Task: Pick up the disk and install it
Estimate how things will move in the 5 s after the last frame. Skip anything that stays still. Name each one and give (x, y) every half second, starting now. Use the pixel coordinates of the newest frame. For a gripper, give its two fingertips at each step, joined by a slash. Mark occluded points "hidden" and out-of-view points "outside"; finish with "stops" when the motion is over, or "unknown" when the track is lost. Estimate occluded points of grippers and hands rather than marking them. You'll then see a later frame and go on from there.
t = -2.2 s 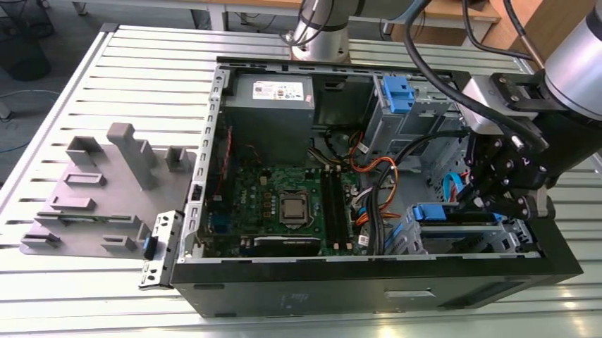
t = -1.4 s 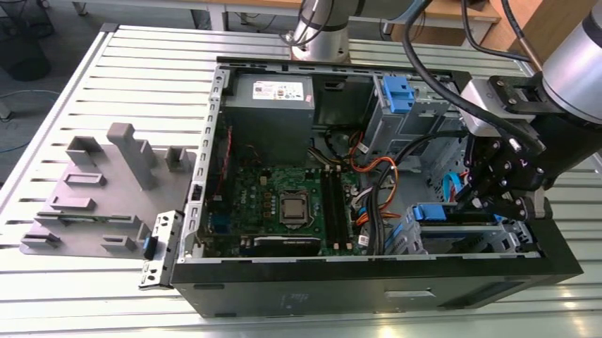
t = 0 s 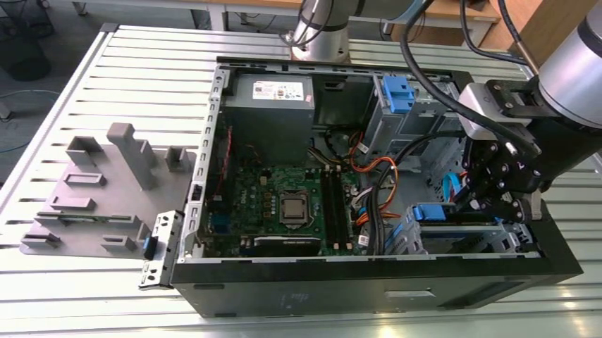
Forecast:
black two-finger gripper: (453, 198)/(456, 204) (453, 199)/(456, 204) (453, 199)/(456, 205) (453, 199)/(456, 205) (457, 196)/(460, 202) (460, 193)/(463, 200) (464, 193)/(467, 201) (468, 192)/(471, 201) (471, 192)/(475, 202) stops

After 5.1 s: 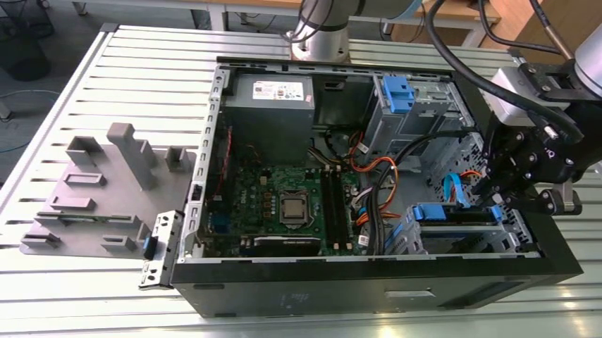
black two-finger gripper: (472, 190)/(476, 200) (472, 190)/(476, 200) (473, 189)/(477, 199) (474, 186)/(479, 196) (475, 182)/(480, 192) (471, 178)/(476, 188) (468, 175)/(472, 185) (467, 172)/(471, 183) (466, 169)/(472, 186) (466, 165)/(475, 191) (470, 165)/(481, 195)

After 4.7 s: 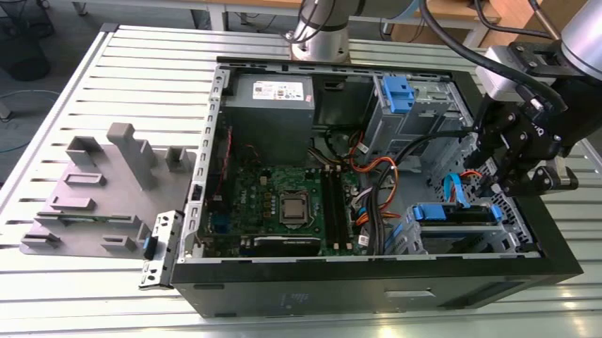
black two-finger gripper: (466, 163)/(476, 193) (472, 165)/(484, 195) (477, 167)/(489, 197) (481, 167)/(492, 197) (481, 170)/(491, 195) (482, 173)/(489, 192) (483, 176)/(488, 190) (483, 179)/(487, 187) (483, 179)/(486, 187) (480, 178)/(483, 185) (478, 180)/(481, 187)

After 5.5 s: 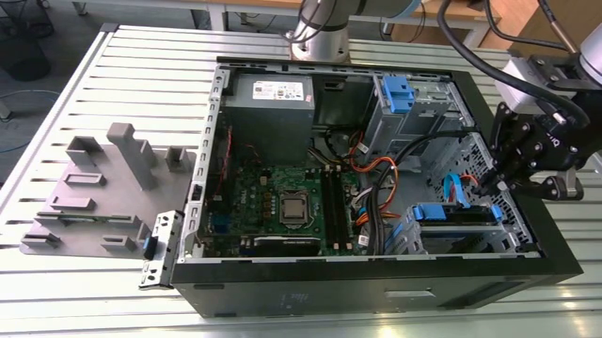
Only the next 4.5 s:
black two-finger gripper: (478, 183)/(481, 191) (480, 188)/(483, 196) (482, 193)/(484, 201) (481, 196)/(484, 204) (481, 198)/(483, 205) (481, 199)/(483, 207) stops

